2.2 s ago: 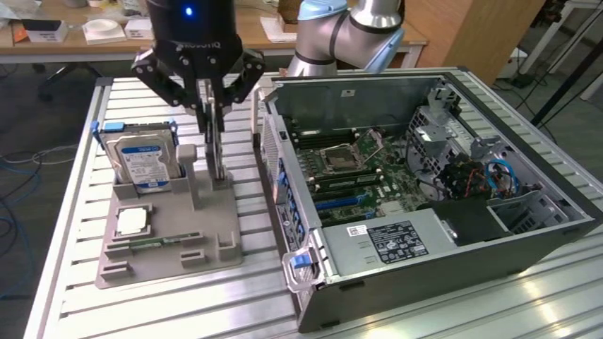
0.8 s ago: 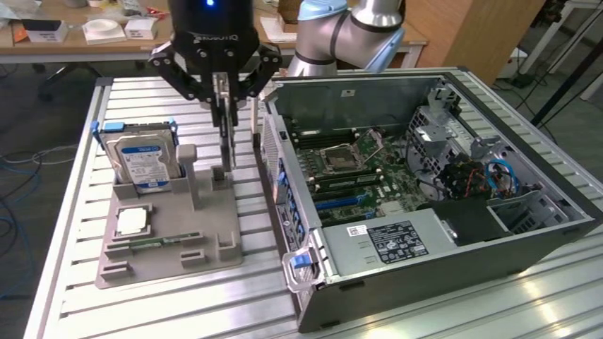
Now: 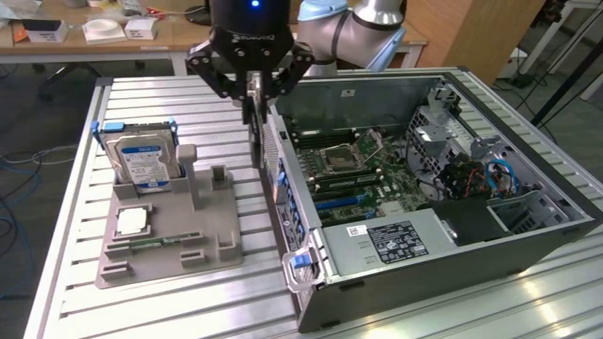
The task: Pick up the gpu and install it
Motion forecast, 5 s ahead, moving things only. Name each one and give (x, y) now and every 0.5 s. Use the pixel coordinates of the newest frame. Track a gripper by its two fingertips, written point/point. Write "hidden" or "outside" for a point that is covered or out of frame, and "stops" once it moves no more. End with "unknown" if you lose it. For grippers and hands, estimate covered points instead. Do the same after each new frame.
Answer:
graphics card: (256, 121) (273, 121) (291, 120) (308, 119) (324, 118) (339, 117) (354, 115) (364, 114) (371, 113) (378, 112) (385, 110)
gripper: (261, 120)/(248, 121) (279, 118)/(266, 119) (295, 117)/(283, 117) (311, 115)/(299, 116) (327, 114)/(315, 115) (342, 113)/(331, 113) (357, 111)/(346, 112) (372, 110)/(362, 111) (386, 109)/(376, 109) (398, 108)/(387, 108) (399, 108)/(388, 108)

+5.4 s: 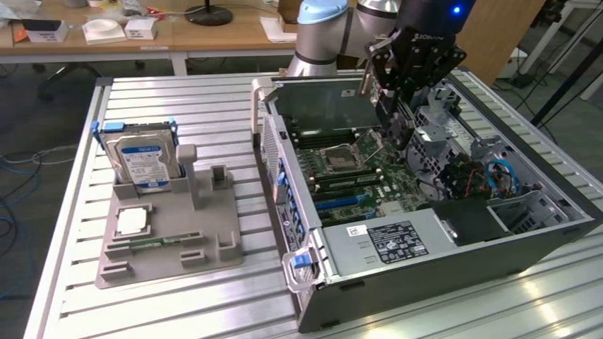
graphics card: (391, 109) (391, 109) (391, 108) (390, 108) (389, 106) (387, 106) (386, 105) (384, 105) (382, 105) stops

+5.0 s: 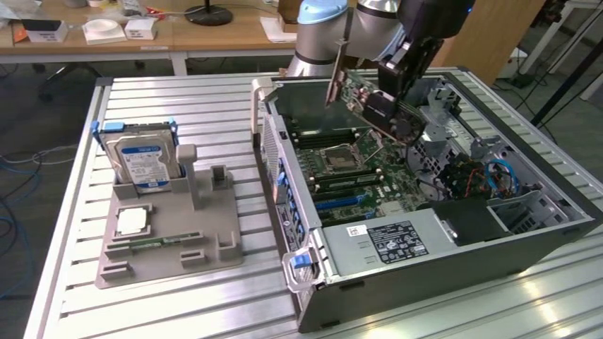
graphics card: (379, 105) (377, 105) (376, 105) (374, 105) (372, 107) (371, 108) (370, 109) (369, 110) stops

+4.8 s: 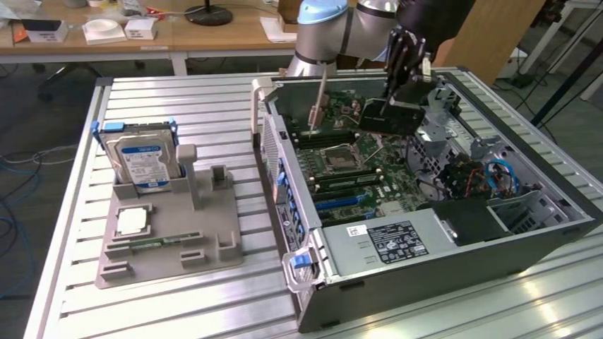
graphics card: (367, 113) (367, 115) (367, 117) (367, 119) (367, 120) (367, 121) (367, 122) (366, 125) (365, 128) (364, 131) (363, 135)
gripper: (384, 108)/(387, 115) (384, 108)/(387, 115) (383, 109)/(387, 116) (383, 109)/(387, 116) (382, 109)/(388, 116) (383, 110)/(388, 117) (383, 112)/(388, 119) (383, 115)/(388, 122) (382, 118)/(387, 125) (381, 121)/(386, 129) (380, 125)/(385, 132)

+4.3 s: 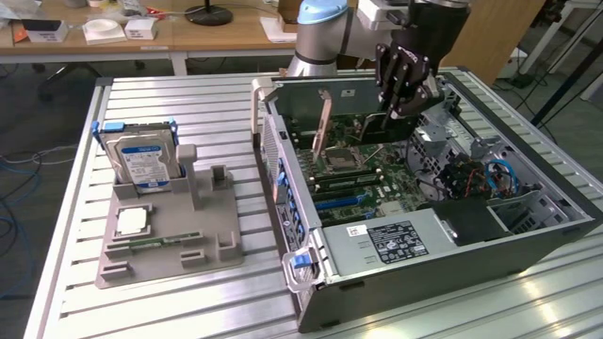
graphics card: (365, 130) (363, 133) (362, 136) (362, 139) (361, 142) (361, 144) (360, 146) (360, 148) stops
gripper: (381, 120)/(386, 127) (380, 123)/(385, 130) (379, 126)/(384, 133) (379, 129)/(383, 136) (378, 132)/(383, 139) (377, 135)/(382, 142) (376, 137)/(381, 144) (376, 138)/(380, 145) (376, 139)/(380, 146) stops

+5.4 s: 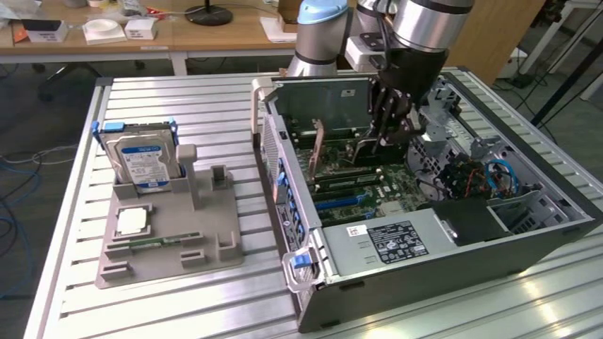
graphics card: (358, 153) (357, 156) (357, 156) (357, 157) (356, 157) (356, 158) (356, 159) (356, 160) (355, 162) (354, 165) (353, 168)
gripper: (373, 145)/(377, 152) (372, 147)/(376, 154) (372, 148)/(376, 155) (372, 149)/(376, 156) (371, 149)/(375, 156) (371, 150)/(375, 157) (370, 151)/(374, 158) (370, 151)/(374, 158) (370, 153)/(374, 160) (368, 157)/(372, 163) (367, 160)/(371, 167)

